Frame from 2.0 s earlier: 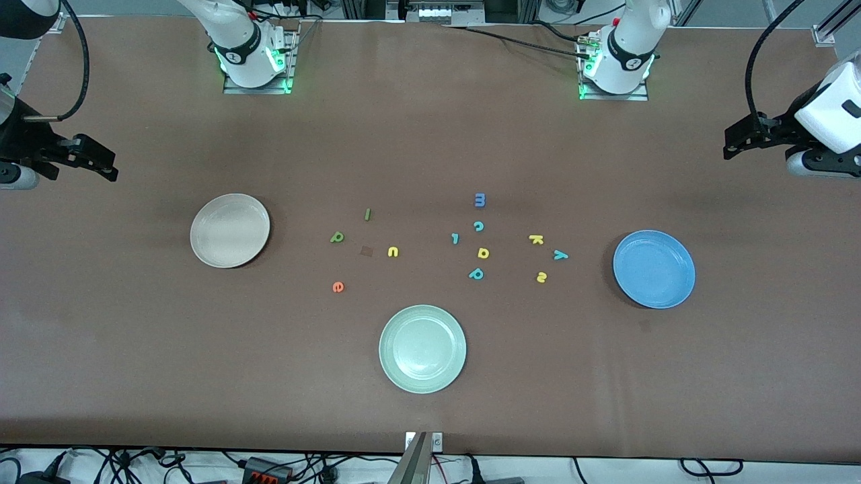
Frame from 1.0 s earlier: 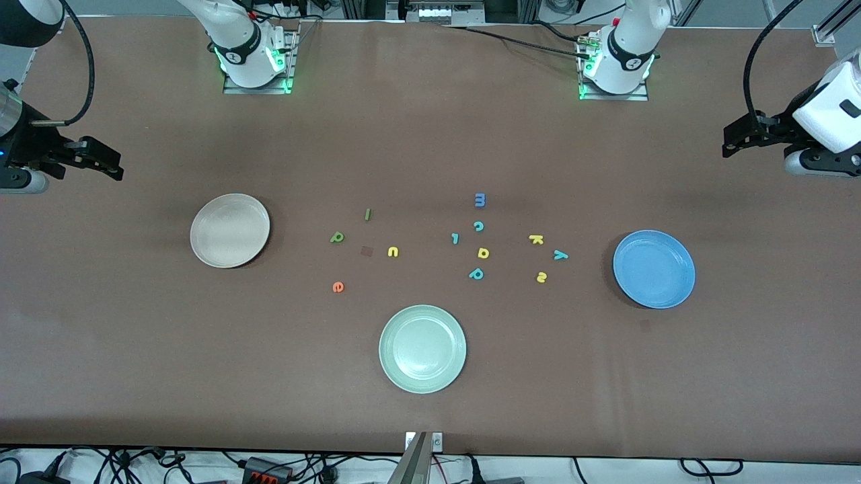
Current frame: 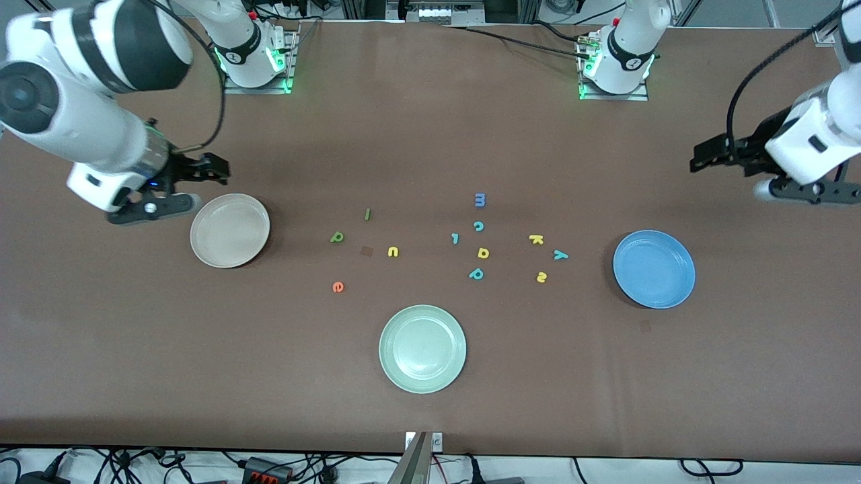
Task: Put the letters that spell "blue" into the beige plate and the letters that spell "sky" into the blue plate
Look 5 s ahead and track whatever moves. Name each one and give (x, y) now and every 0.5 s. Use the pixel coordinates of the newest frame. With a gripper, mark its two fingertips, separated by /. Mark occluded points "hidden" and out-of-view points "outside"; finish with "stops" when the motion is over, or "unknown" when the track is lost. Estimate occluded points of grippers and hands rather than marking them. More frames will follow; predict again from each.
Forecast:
robot's left gripper: (693, 167)/(743, 171) (617, 212)/(659, 217) (558, 268)/(596, 276) (529, 274)/(563, 285) (528, 268)/(558, 279) (529, 271)/(549, 279) (534, 275)/(543, 279) (556, 269)/(564, 272) (623, 256)/(631, 257) (629, 258)/(646, 260) (572, 251)/(608, 258)
robot's right gripper: (173, 190)/(220, 181) (246, 210)/(286, 201) (303, 217)/(340, 214) (315, 226)/(348, 234) (327, 225)/(350, 241) (330, 229)/(345, 240) (333, 234)/(340, 239) (304, 238)/(312, 244) (245, 225)/(254, 229) (226, 212)/(236, 215) (208, 218)/(230, 224)

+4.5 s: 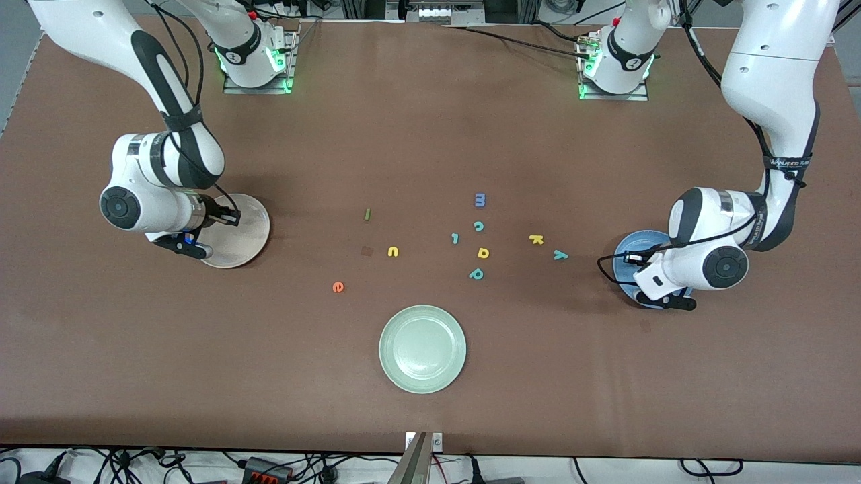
green letter l: (367, 214) (367, 214) (367, 214) (367, 214) hidden hidden hidden hidden hidden (256, 227) (256, 227)
teal letter y: (560, 254) hidden hidden hidden hidden hidden hidden hidden hidden (651, 254) (651, 254)
robot's left gripper: (629, 258)/(646, 260) (572, 251)/(608, 258) (546, 251)/(580, 260) (551, 253)/(576, 259) (558, 256)/(571, 259) (599, 250)/(613, 252) (653, 251)/(667, 253) (639, 252)/(671, 255) (570, 242)/(606, 235) (519, 236)/(553, 232) (520, 236)/(549, 235)
robot's right gripper: (226, 212)/(236, 215) (208, 218)/(230, 224) (269, 223)/(304, 223) (336, 223)/(362, 226) (351, 218)/(373, 222) (358, 217)/(370, 218) (363, 217)/(367, 218) (307, 235)/(311, 236) (238, 231)/(241, 231) (232, 226)/(243, 227) (237, 243)/(273, 245)

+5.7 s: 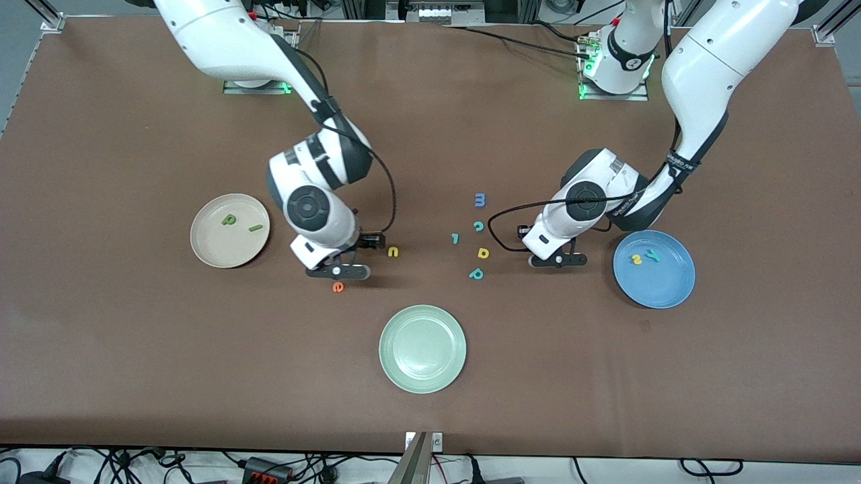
yellow letter u: (393, 251) (393, 251) (393, 251) (393, 251) (393, 251) hidden hidden hidden hidden hidden (242, 218)
robot's left gripper: (531, 238)/(544, 237) (586, 242)/(601, 242) (647, 258)/(662, 260) (640, 266)/(665, 271) (660, 257)/(703, 266) (689, 228)/(742, 232) (727, 205)/(779, 204) (726, 183)/(780, 186) (724, 181)/(778, 184) stops
robot's right gripper: (342, 245)/(375, 246) (377, 246)/(400, 249) (384, 245)/(403, 247) (382, 248)/(400, 250) (387, 251)/(397, 252) (363, 261)/(372, 262) (293, 240)/(302, 241) (243, 211)/(253, 211) (228, 211)/(238, 212) (216, 229)/(250, 231) (263, 262)/(300, 258)

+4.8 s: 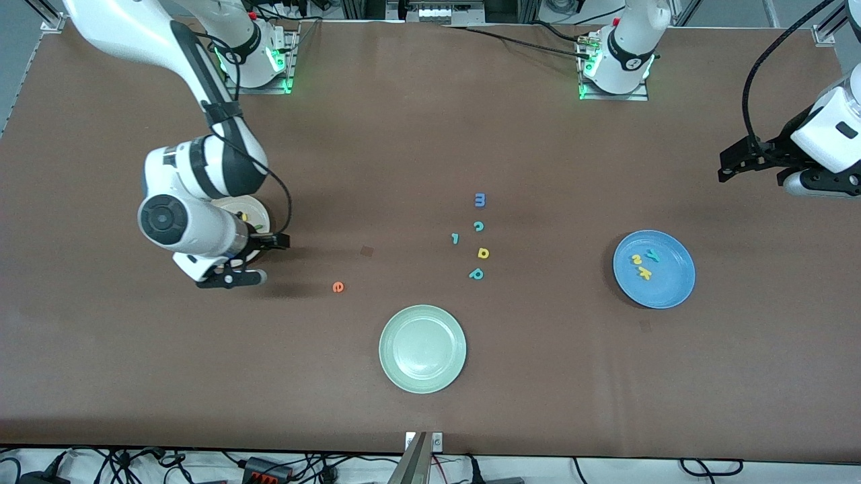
orange letter e: (338, 286) (338, 286) (338, 286) (338, 286) (338, 286) hidden hidden hidden hidden (235, 235) (235, 235)
robot's right gripper: (242, 248)/(280, 245) (293, 280)/(329, 278) (327, 286)/(351, 284) (324, 288)/(346, 285) (327, 287)/(345, 285) (328, 289)/(338, 288) (285, 267)/(296, 267) (234, 231)/(245, 230) (226, 232)/(237, 231) (204, 235)/(233, 233) (128, 242)/(173, 244)

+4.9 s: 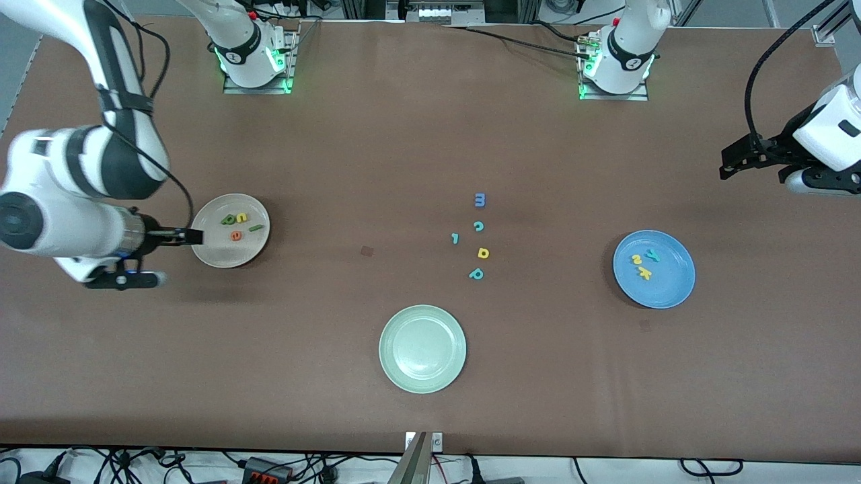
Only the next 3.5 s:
robot's right gripper: (157, 240)/(199, 240) (78, 246)/(127, 249) (16, 216)/(72, 222) (20, 195)/(76, 201) (42, 175)/(95, 180) (49, 168)/(102, 171) stops

